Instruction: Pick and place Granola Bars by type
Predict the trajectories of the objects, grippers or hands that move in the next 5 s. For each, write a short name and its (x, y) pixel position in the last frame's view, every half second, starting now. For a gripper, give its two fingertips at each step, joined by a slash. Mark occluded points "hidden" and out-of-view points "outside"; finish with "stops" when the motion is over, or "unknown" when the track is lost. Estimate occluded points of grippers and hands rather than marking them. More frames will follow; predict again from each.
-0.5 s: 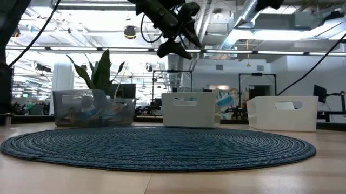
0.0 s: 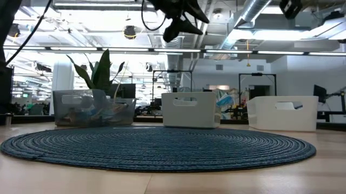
robot's left gripper: (203, 33)/(208, 23) (191, 8)/outside outside outside outside outside outside (83, 42)/(75, 34) stops
robot's right gripper: outside outside (288, 5)/(279, 15) (278, 45)/(272, 51) stops

